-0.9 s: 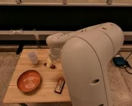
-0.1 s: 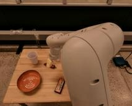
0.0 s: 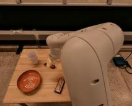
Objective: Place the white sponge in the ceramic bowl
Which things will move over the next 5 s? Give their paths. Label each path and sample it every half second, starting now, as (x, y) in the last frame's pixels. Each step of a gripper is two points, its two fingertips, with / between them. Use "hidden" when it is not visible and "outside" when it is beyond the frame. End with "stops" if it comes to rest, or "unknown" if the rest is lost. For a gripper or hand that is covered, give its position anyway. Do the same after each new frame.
white sponge: hidden hidden hidden hidden hidden hidden hidden hidden hidden (55, 68) (42, 71)
robot's right gripper: (48, 69)/(59, 61) (48, 69)/(59, 61) (48, 69)/(59, 61) (53, 68)/(64, 61) (65, 70)/(77, 65) (68, 70)/(80, 66) (73, 70)/(79, 68) (74, 70)/(76, 70) (64, 66)/(65, 65) (49, 67)/(50, 66) (40, 71)/(41, 70)

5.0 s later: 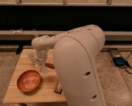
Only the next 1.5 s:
white sponge: (42, 71) (37, 74) (33, 78) (28, 81)
robot's right gripper: (40, 71)/(41, 70) (32, 79)/(36, 72) (26, 83)/(33, 71) (26, 83)/(31, 71)

